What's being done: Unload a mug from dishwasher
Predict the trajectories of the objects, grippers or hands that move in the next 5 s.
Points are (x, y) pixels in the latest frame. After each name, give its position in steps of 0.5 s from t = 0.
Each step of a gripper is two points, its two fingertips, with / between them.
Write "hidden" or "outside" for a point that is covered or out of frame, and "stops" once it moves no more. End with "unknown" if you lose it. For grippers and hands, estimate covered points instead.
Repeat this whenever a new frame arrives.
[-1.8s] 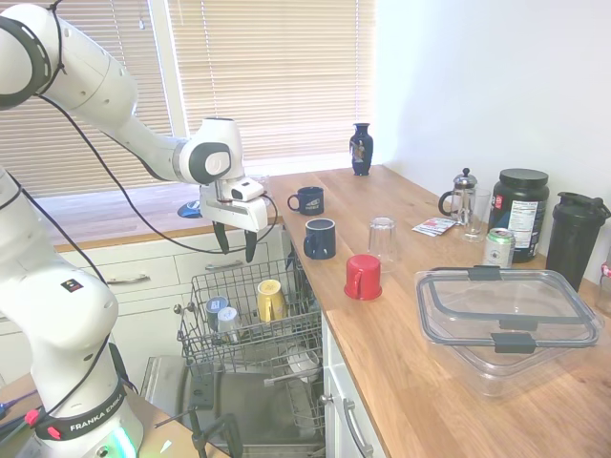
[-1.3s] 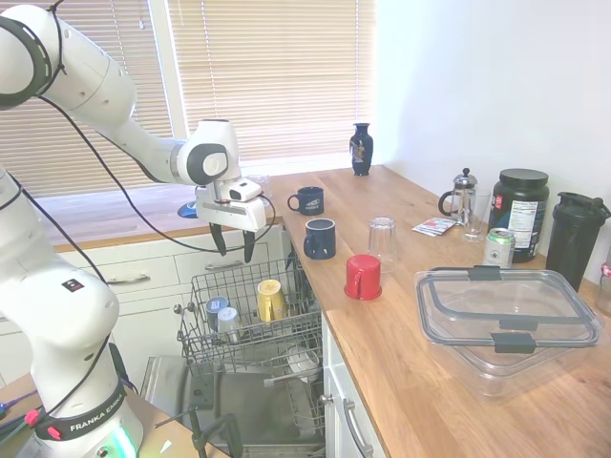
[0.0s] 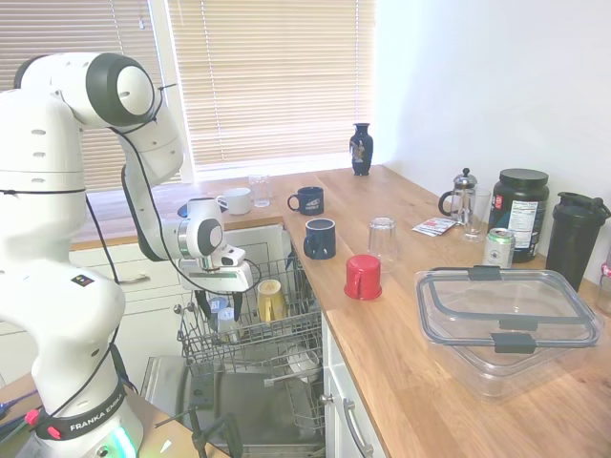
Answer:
small white mug: (229, 324) (229, 324) (229, 324) (229, 324) (229, 324) (228, 324) (230, 323) (235, 321) (241, 315) (243, 302) (245, 288)
gripper: (236, 317)/(211, 316) (244, 318)/(218, 320) (240, 324)/(215, 326) (242, 330)/(217, 332) (243, 330)/(218, 332) (236, 333)/(220, 334) (238, 334)/(229, 334) (239, 334)/(237, 334) (243, 324)/(241, 324) (242, 320)/(240, 320) (244, 298)/(242, 298)

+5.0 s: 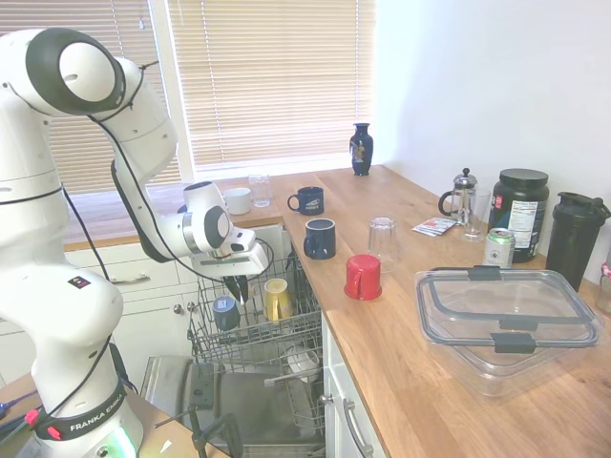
small white mug: (245, 288) (238, 247) (247, 228) (258, 214) (267, 207) (276, 206) (285, 210) (292, 215) (295, 221) (298, 224) (304, 225)
gripper: (244, 298)/(242, 298) (238, 256)/(236, 256) (247, 241)/(246, 241) (255, 222)/(253, 222) (268, 219)/(266, 219) (272, 216)/(271, 216) (283, 218)/(281, 218) (288, 225)/(286, 225) (290, 234)/(288, 234) (293, 233)/(292, 233) (298, 235)/(297, 235)

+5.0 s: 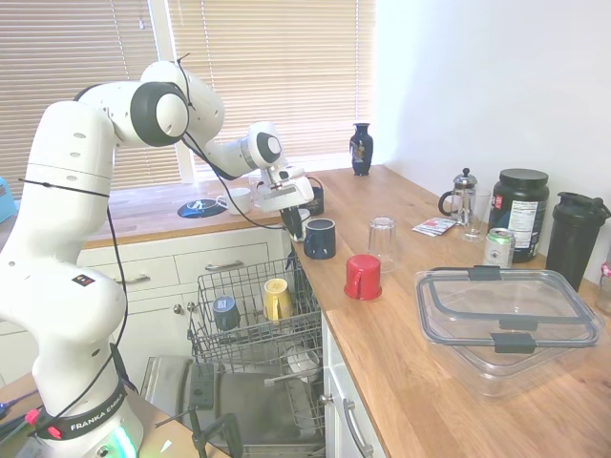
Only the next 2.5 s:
gripper: (298, 235)/(297, 235) (303, 234)/(302, 235) (309, 234)/(302, 235) (313, 219)/(299, 221) (296, 208)/(278, 209) (267, 234)/(249, 230)

